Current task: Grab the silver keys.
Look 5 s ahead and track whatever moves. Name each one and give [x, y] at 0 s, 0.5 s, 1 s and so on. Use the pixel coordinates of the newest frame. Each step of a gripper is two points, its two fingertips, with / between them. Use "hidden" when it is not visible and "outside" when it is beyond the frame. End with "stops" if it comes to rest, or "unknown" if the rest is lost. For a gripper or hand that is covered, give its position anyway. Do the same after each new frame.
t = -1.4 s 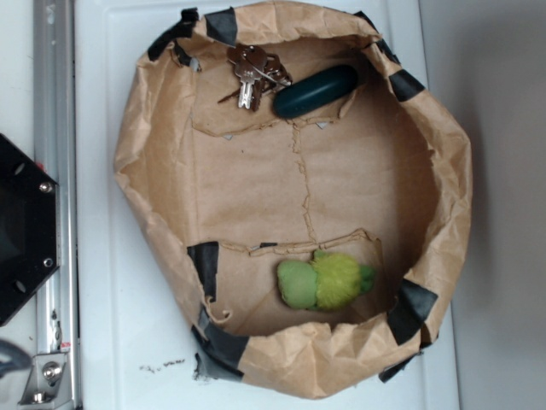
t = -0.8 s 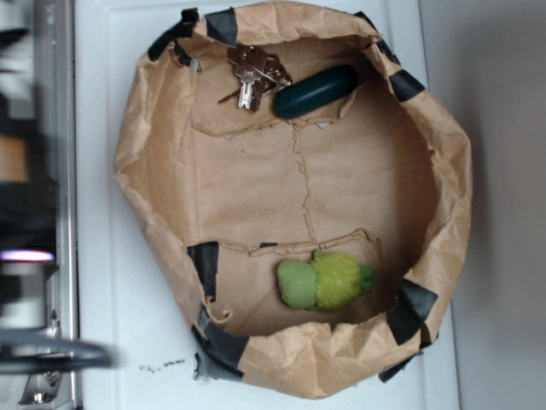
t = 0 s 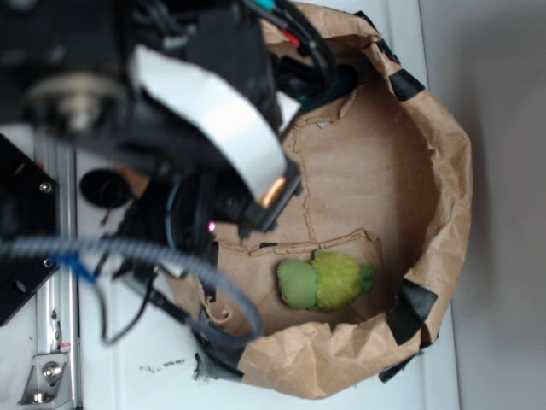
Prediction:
robot's right gripper: [277, 161]/[211, 251] [290, 133]/[224, 223] [296, 129]/[235, 215] [289, 77]/[238, 157] [272, 78]/[219, 159] [283, 98]/[233, 173] [293, 113]/[245, 182] [301, 122]/[253, 186] [282, 84]/[238, 148] [268, 74]/[225, 139] [280, 62]/[241, 128]

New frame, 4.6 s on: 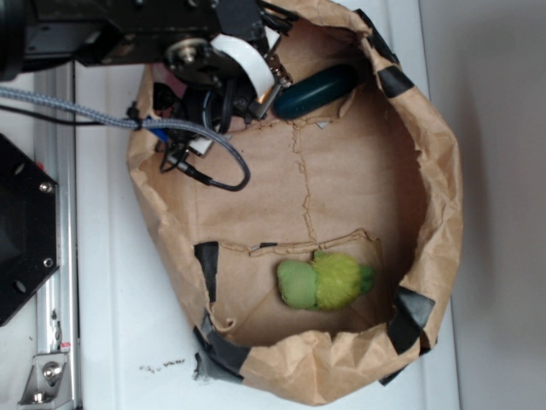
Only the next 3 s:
silver keys: [255, 77] hidden hidden hidden hidden hidden [236, 166]
robot's right gripper: [269, 71]/[226, 136] [285, 59]/[247, 126] [294, 61]/[257, 125] [290, 78]/[270, 112] [288, 82]/[278, 100] [287, 84]/[277, 102] [265, 145]/[250, 165]

